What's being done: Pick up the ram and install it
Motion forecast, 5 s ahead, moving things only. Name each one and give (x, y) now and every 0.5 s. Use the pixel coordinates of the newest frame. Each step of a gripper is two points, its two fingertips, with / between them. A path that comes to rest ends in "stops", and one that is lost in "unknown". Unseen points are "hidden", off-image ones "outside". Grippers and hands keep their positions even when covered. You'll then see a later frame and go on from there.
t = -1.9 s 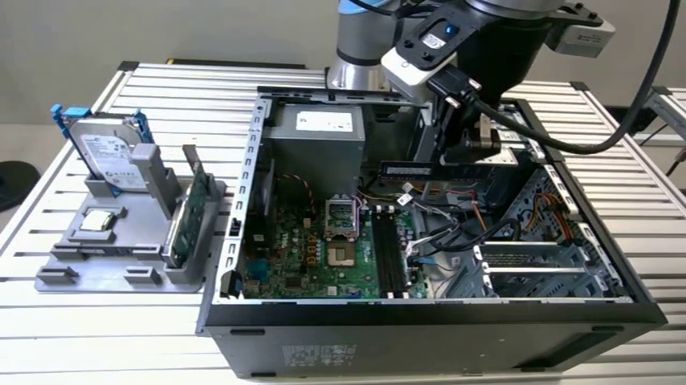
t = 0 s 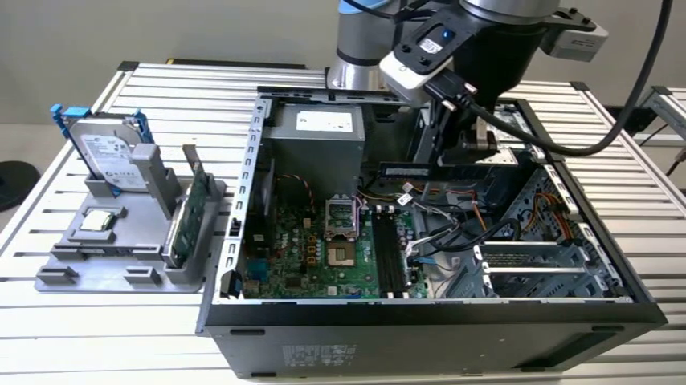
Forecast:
black RAM stick: (439, 172) (438, 174) (437, 176) (435, 179) (434, 179) (433, 182) (432, 184) (431, 186) stops
gripper: (436, 174)/(436, 174) (435, 176)/(435, 176) (434, 177)/(434, 177) (433, 179)/(433, 179) (433, 181)/(433, 181) (432, 183)/(432, 183) (431, 185)/(431, 185) (431, 187)/(431, 187) stops

